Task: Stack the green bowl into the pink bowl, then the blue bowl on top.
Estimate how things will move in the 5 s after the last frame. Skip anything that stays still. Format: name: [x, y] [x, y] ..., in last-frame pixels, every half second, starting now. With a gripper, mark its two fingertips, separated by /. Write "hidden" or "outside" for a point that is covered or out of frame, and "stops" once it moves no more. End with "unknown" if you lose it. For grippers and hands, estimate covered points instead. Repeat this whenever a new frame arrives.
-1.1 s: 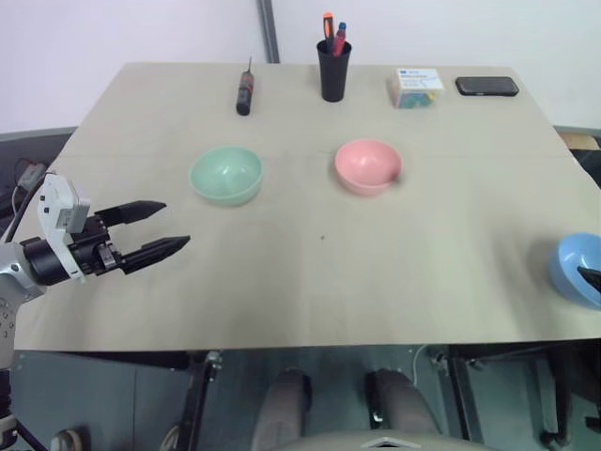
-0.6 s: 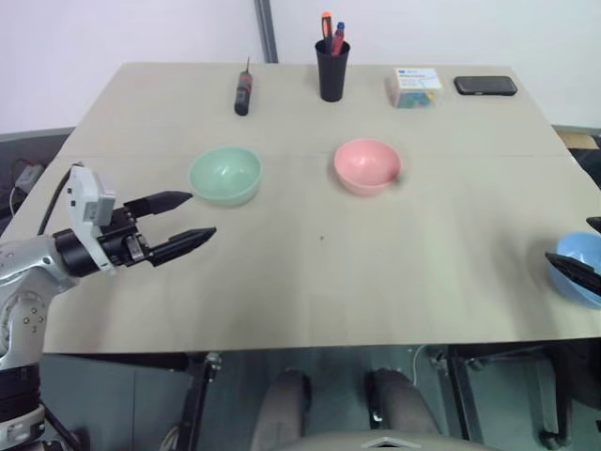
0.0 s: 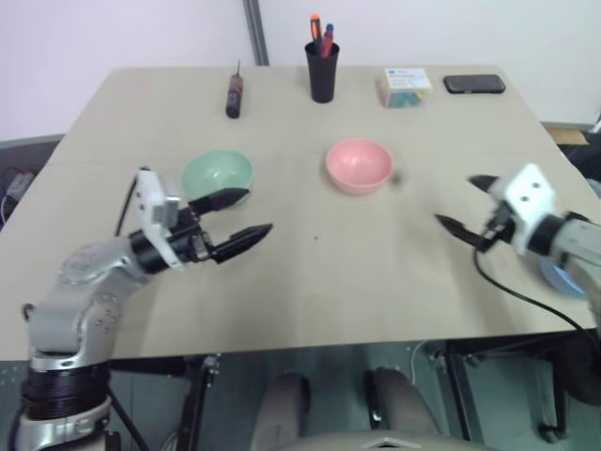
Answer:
pink bowl: [363, 166] [368, 161] [381, 165] [402, 205] [399, 217] [402, 217] [405, 218] [409, 220] stops
green bowl: [222, 176] [222, 176] [222, 176] [222, 176] [222, 176] [219, 170] [261, 154] [354, 154] [399, 185] [411, 210] [411, 210]
left gripper: [250, 191]/[273, 225] [235, 206]/[263, 238] [218, 213]/[249, 246] [221, 207]/[251, 240] [219, 193]/[247, 222] [217, 182]/[234, 199] [265, 177]/[272, 188] [349, 183]/[352, 193] [373, 186]/[373, 208] [356, 145]/[359, 192] [309, 185]/[318, 227]
right gripper: [468, 179]/[435, 215] [400, 168]/[380, 197] [383, 184]/[371, 200] [400, 221]/[397, 245] [396, 198]/[385, 242] [402, 168]/[377, 215] [423, 181]/[391, 225] [481, 221]/[437, 256] [523, 259]/[472, 286] [550, 256]/[496, 280] [582, 260]/[543, 269]

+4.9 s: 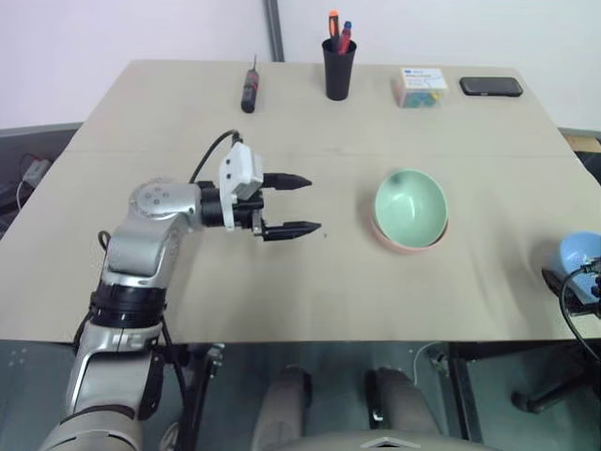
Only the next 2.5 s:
blue bowl: [586, 270] [588, 260] [435, 147] [403, 175] [414, 192] [420, 210]
left gripper: [313, 183]/[321, 225] [293, 192]/[305, 237] [285, 204]/[298, 250] [275, 213]/[292, 257] [271, 210]/[287, 254] [269, 206]/[284, 251]
right gripper: [586, 260]/[542, 270] [566, 256]/[549, 264] [421, 168]/[400, 177] [387, 193]/[374, 202] [430, 198]/[409, 221] [478, 201]/[445, 240]

